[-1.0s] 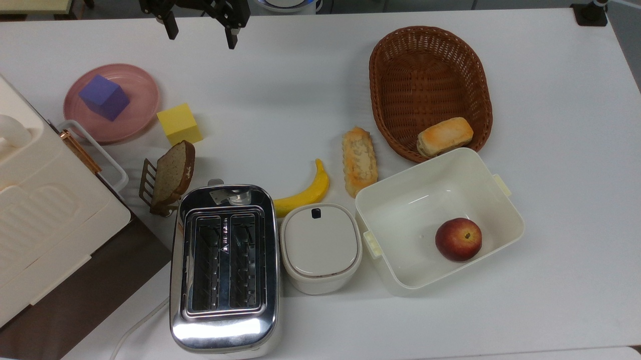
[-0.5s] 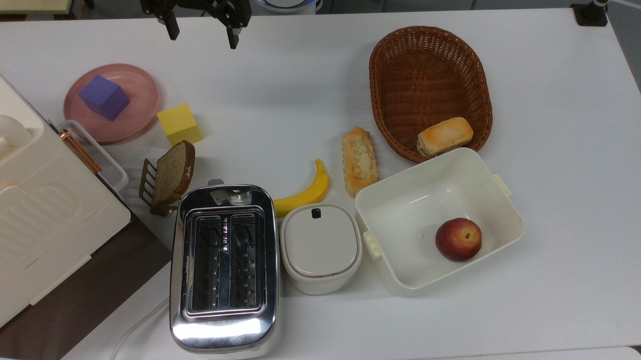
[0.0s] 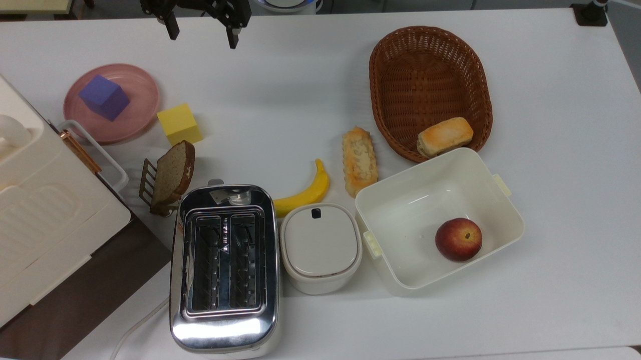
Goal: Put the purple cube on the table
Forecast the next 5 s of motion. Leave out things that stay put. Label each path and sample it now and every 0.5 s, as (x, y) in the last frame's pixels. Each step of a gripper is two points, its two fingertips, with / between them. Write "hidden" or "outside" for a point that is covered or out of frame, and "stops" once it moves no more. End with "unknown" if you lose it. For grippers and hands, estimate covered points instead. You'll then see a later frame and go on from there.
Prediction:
purple cube: (104, 97) (104, 97) (104, 97) (104, 97) (104, 97) (103, 97) (100, 98) (118, 101) (158, 108) (213, 118) (257, 119)
gripper: (177, 35)/(232, 43) (129, 25)/(175, 40) (88, 58)/(123, 78) (67, 67)/(98, 90) (76, 72)/(107, 95) (81, 80)/(113, 102) (86, 91)/(108, 106) (87, 96)/(108, 109) (141, 102)/(167, 113) (194, 115)/(221, 125) (241, 112)/(269, 118)

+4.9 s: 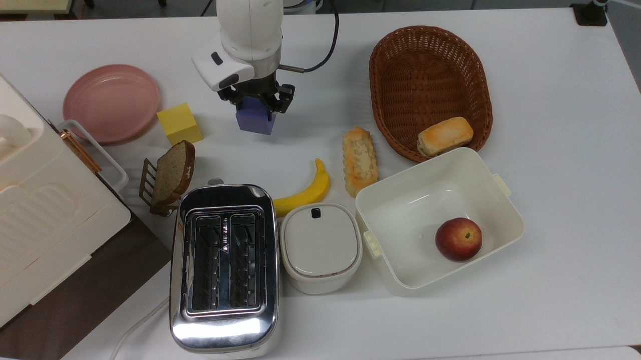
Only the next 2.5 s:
purple cube: (256, 114) (261, 144) stops
gripper: (242, 112)/(269, 118) (233, 107)/(277, 118) (224, 103)/(269, 117) (149, 53)/(200, 73) (140, 30)/(194, 42) (140, 30)/(195, 40)

